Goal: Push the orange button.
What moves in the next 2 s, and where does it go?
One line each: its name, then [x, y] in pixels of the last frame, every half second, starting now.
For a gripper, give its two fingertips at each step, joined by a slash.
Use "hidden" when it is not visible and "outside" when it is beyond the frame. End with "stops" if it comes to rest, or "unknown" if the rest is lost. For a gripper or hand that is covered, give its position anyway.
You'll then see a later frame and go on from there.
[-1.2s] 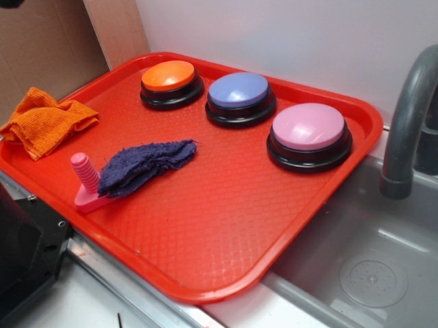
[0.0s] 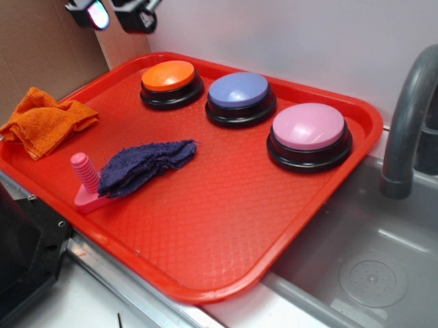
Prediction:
robot's right gripper: [105, 29]/[144, 30] [135, 68]/[173, 71] [143, 73]/[180, 79] [148, 72]/[179, 81] [130, 48]/[159, 61]

